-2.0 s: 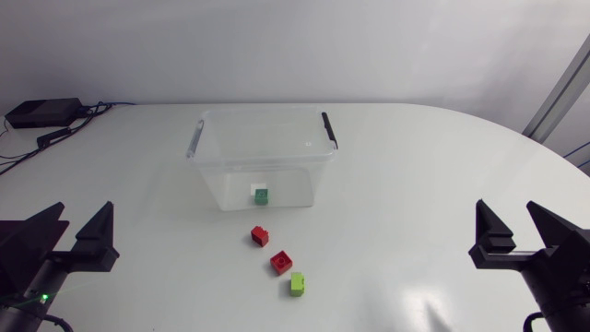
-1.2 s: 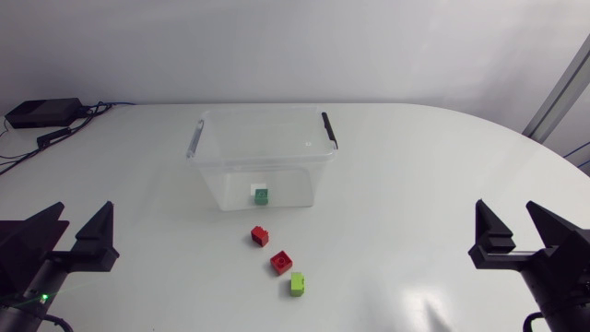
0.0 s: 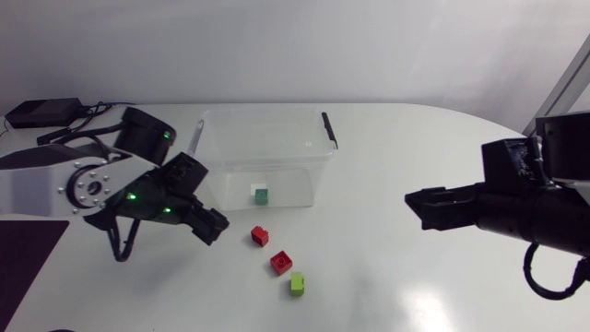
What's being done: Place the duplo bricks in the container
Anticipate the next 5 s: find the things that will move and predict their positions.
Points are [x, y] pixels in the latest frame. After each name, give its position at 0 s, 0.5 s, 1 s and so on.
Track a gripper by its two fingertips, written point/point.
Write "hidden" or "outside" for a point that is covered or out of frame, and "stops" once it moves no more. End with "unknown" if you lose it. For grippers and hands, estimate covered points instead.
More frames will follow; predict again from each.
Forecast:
red duplo brick: [260, 236] [260, 236] hidden hidden [222, 165] [219, 154] [214, 136] [210, 121] [212, 120] [219, 119] [235, 118]
robot's left gripper: [202, 213]/[229, 234] [237, 229]/[259, 248] [249, 228]/[270, 245] [261, 240]/[270, 248] [237, 206]/[243, 212] [209, 143]/[217, 147] [204, 126]/[212, 130] [208, 129]/[216, 134] [210, 128]/[218, 132] [213, 127]/[221, 131] [232, 124]/[239, 128]
robot's right gripper: [402, 201]/[445, 196] [349, 244]/[385, 227] [322, 280]/[353, 255] [312, 290]/[340, 260] [298, 290]/[322, 259] [298, 294]/[320, 263] [300, 300]/[317, 266] [301, 304]/[307, 267] [300, 302]/[303, 268] [294, 296]/[295, 281] [291, 256]/[294, 239]

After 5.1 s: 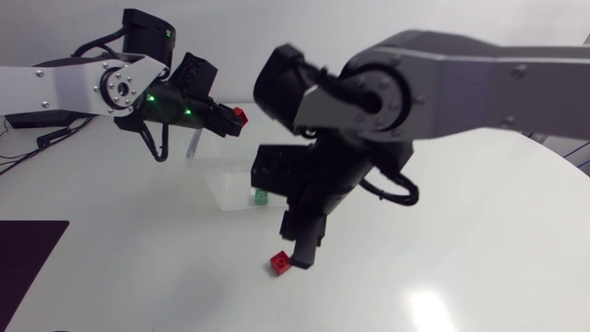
red duplo brick: [238, 117] [241, 171] [239, 184] hidden hidden [239, 184] [239, 184] hidden hidden [239, 184] hidden
red duplo brick: [281, 263] [281, 263] [281, 263] [281, 263] [281, 263] hidden [277, 261] [277, 261] [280, 261] [275, 223] [252, 142]
robot's left gripper: [234, 126]/[242, 130] [202, 93]/[235, 106] [228, 194]/[254, 224] [253, 234]/[274, 264] [266, 242]/[286, 270] [270, 252]/[280, 266] [267, 249]/[280, 267] [263, 244]/[282, 271] [264, 262]/[276, 288] [273, 245]/[280, 258] [241, 142]/[251, 150]
robot's right gripper: [290, 239]/[294, 222] [287, 132]/[296, 121] [280, 127]/[292, 118] [305, 105]/[337, 87] [361, 159]/[396, 140] [378, 193]/[414, 173] [381, 206]/[416, 185] [381, 206]/[416, 185] [380, 219]/[414, 197] [386, 234]/[419, 210] [393, 246]/[427, 221]

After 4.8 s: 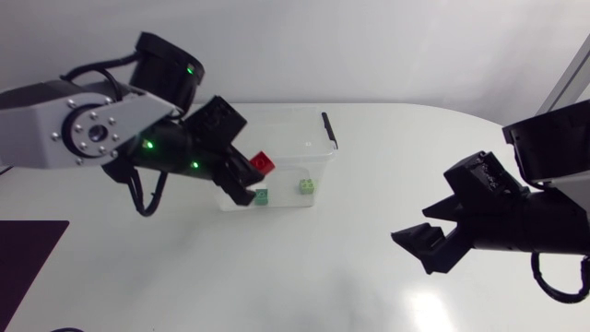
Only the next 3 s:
red duplo brick: [261, 165] [250, 125] [290, 158] [306, 171] stops
robot's left gripper: [253, 177]/[262, 187] [231, 137]/[244, 144] [192, 113]/[225, 128] [99, 105]/[148, 118] [19, 133]/[84, 140] [43, 173]/[103, 178] [77, 206]/[128, 210]
robot's right gripper: [390, 240]/[424, 215] [397, 249]/[431, 223] [418, 230]/[459, 207] [467, 202]/[521, 187] [491, 206]/[553, 194] [476, 203]/[534, 197] [464, 206]/[516, 205]

